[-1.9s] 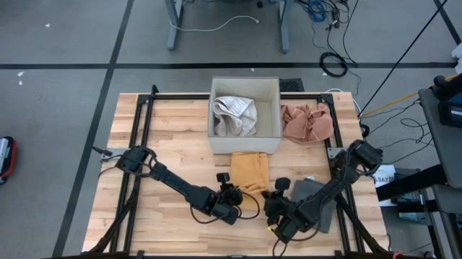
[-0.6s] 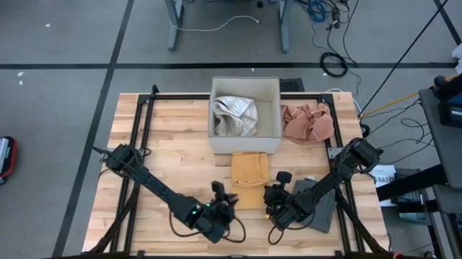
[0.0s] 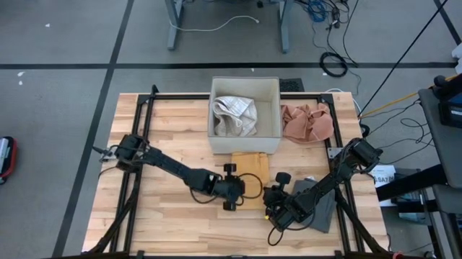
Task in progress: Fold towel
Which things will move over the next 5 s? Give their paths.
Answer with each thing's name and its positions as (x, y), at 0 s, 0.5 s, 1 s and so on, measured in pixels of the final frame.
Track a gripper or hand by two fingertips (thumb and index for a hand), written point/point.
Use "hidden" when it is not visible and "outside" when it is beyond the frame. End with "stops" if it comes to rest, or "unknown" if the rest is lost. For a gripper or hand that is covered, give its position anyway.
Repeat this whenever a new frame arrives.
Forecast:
yellow towel: (250, 181) (250, 179) (250, 180) (250, 180) (250, 179) (252, 186) (255, 201) (256, 212) (254, 217) stops
human hand: outside outside outside outside outside outside (40, 4)/(38, 8) (95, 29)/(94, 35) outside outside outside
robot's left gripper: (243, 183)/(243, 187) (240, 180)/(240, 185) (242, 195)/(241, 200) (239, 204)/(235, 214) (238, 201)/(234, 211) (238, 195)/(236, 200) (238, 218)/(238, 219) (238, 229)/(238, 230) (236, 234)/(235, 235) stops
robot's right gripper: (265, 187)/(265, 187) (263, 188)/(263, 188) (266, 215)/(265, 206) (264, 212)/(262, 202) (264, 204)/(264, 195) (264, 202)/(264, 201) (267, 225)/(266, 224) (272, 246)/(268, 238) (265, 229)/(264, 224) (256, 217)/(256, 217) (255, 218)/(255, 218)

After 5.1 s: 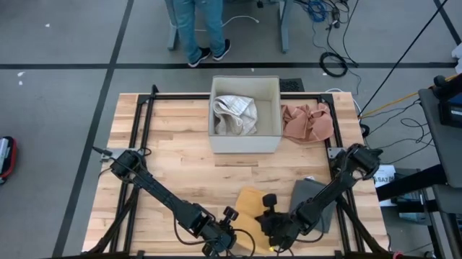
yellow towel: (253, 219) (253, 219) (254, 220) (256, 220) (260, 213) (264, 206) (265, 204) (267, 204) (267, 204) stops
human hand: outside outside outside outside outside outside (222, 1)/(218, 5) (199, 9)/(194, 14) outside outside outside
robot's left gripper: (234, 236)/(234, 237) (234, 236)/(233, 237) (235, 234)/(235, 236) (246, 213)/(245, 214) (249, 204)/(248, 206) (249, 202)/(249, 203) (249, 198)/(248, 200) (252, 183)/(252, 184) (254, 183)/(254, 185) (256, 184)/(256, 186) (257, 184)/(257, 187)
robot's right gripper: (255, 217)/(255, 217) (255, 222)/(255, 222) (254, 224)/(254, 224) (253, 228)/(253, 228) (263, 220)/(263, 220) (274, 210)/(274, 210) (274, 210)/(274, 210) (269, 220)/(269, 220) (262, 227)/(262, 227) (268, 229)/(268, 229) (277, 226)/(277, 226)

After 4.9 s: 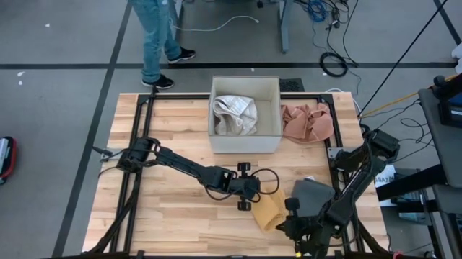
robot's left gripper: (257, 184)/(257, 187) (257, 184)/(257, 187) (265, 190)/(264, 193) (268, 186)/(267, 189) (271, 189)/(270, 191) (273, 185)/(271, 191) (273, 178)/(272, 192) (273, 178)/(271, 192) (272, 178)/(271, 191) (271, 171)/(271, 184) (265, 185)/(263, 199)
robot's right gripper: (276, 227)/(276, 227) (281, 224)/(281, 224) (278, 222)/(278, 222) (277, 222)/(277, 222) (277, 222)/(277, 222) (277, 223)/(277, 223) (280, 224)/(280, 224) (280, 227)/(280, 227) (270, 215)/(270, 215) (274, 219)/(274, 219) (276, 221)/(276, 221)

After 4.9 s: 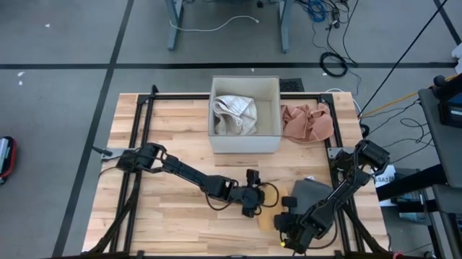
yellow towel: (274, 206) (272, 206) (273, 204) (273, 204) (272, 204) (273, 204) (273, 204) (272, 204) (269, 199) (263, 186) (257, 160)
robot's left gripper: (266, 184)/(265, 197) (262, 180)/(261, 194) (263, 176)/(264, 189) (265, 179)/(265, 193) (259, 193)/(257, 207) (262, 194)/(259, 208) (259, 202)/(252, 214) (263, 199)/(257, 209) (263, 201)/(261, 203) (260, 190)/(259, 190) (252, 165)/(252, 166)
robot's right gripper: (276, 221)/(276, 221) (275, 225)/(275, 225) (277, 228)/(277, 228) (276, 226)/(276, 225) (266, 210)/(266, 204) (269, 208)/(269, 203) (270, 209)/(270, 204) (269, 212)/(269, 207) (268, 212)/(268, 207) (275, 219)/(274, 213) (282, 226)/(281, 220)

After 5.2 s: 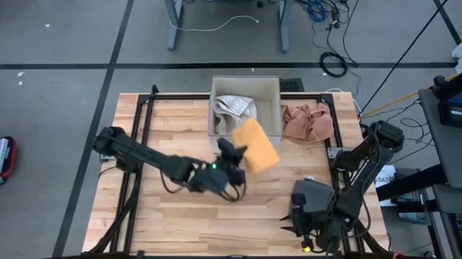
yellow towel: (255, 146) (244, 91) (250, 97) (253, 110) (253, 127) stops
dark gray towel: (313, 206) (313, 206) (313, 206) (313, 206) (313, 206) (313, 206) (313, 206) (312, 205) (310, 204) (289, 200) (269, 201)
robot's left gripper: (248, 147)/(248, 148) (238, 96)/(239, 97) (242, 97)/(242, 98) (248, 113)/(248, 115) (241, 116)/(241, 123) (252, 113)/(252, 122) (253, 167)/(251, 176) (249, 191)/(247, 200) (240, 193)/(239, 201) stops
robot's right gripper: (281, 226)/(280, 220) (279, 225)/(279, 219) (279, 222)/(278, 216) (278, 220)/(278, 215) (278, 219)/(277, 213) (280, 212)/(280, 207) (288, 211)/(289, 206) (300, 223)/(300, 218) (301, 223)/(301, 218) (277, 212)/(277, 212) (256, 227)/(255, 223)

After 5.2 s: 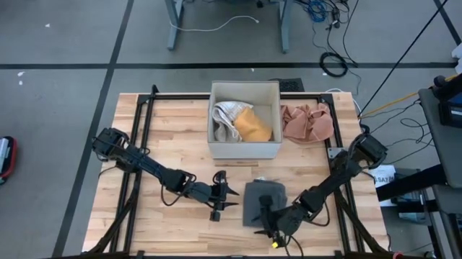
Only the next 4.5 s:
dark gray towel: (264, 204) (264, 205) (262, 202) (261, 200) (259, 199) stops
robot's left gripper: (239, 195)/(238, 204) (239, 184)/(240, 191) (242, 190)/(244, 196) (246, 188)/(248, 194) (243, 189)/(243, 190) (243, 189)/(243, 191) (239, 189)/(239, 194) (236, 191)/(238, 199) (235, 186)/(239, 196) (235, 186)/(239, 196)
robot's right gripper: (254, 231)/(251, 221) (275, 212)/(277, 203) (280, 211)/(284, 203) (271, 204)/(274, 197) (271, 199)/(271, 199) (281, 198)/(282, 194) (281, 204)/(286, 194) (272, 204)/(277, 196) stops

